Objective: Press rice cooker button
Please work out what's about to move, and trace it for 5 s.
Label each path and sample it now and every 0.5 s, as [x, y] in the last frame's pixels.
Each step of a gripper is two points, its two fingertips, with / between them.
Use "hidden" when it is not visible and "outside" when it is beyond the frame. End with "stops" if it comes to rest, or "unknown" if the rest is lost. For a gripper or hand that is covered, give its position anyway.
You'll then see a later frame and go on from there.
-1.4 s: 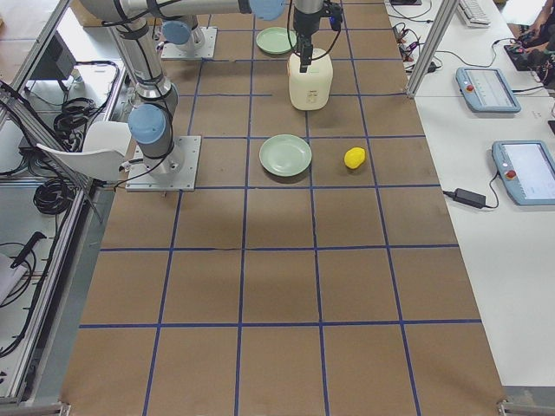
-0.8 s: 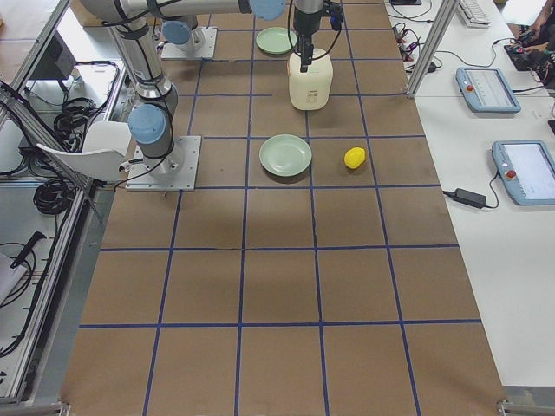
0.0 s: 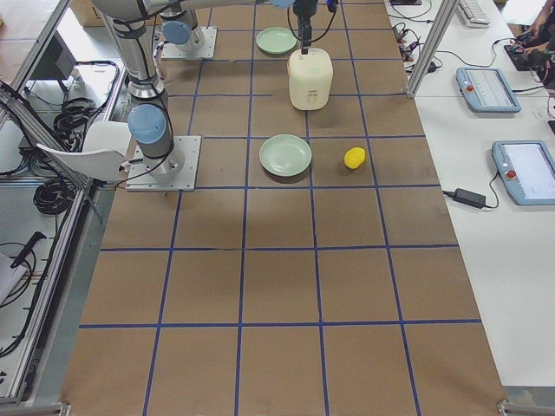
robot gripper: [304, 54]/[305, 54] [304, 55]/[305, 55] [305, 57]/[307, 57] [310, 60]/[312, 60] [316, 64]/[318, 64] [317, 67]/[319, 67] [317, 69]/[319, 69] stops

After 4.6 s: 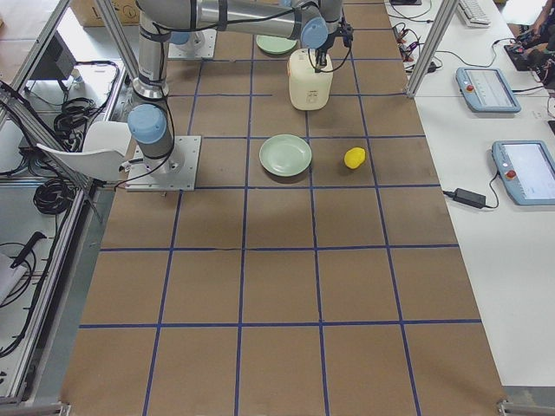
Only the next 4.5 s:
cream rice cooker: [310, 79] [310, 79] [310, 78] [310, 77] [310, 75] [310, 72] [310, 68] stops
robot gripper: [317, 72]/[318, 72] [317, 72]/[318, 72] [318, 66]/[320, 66] [320, 56]/[322, 56] [323, 48]/[325, 48] [324, 54]/[326, 54] [326, 60]/[328, 60] [322, 65]/[324, 65] [307, 71]/[308, 71] [291, 77]/[293, 77]

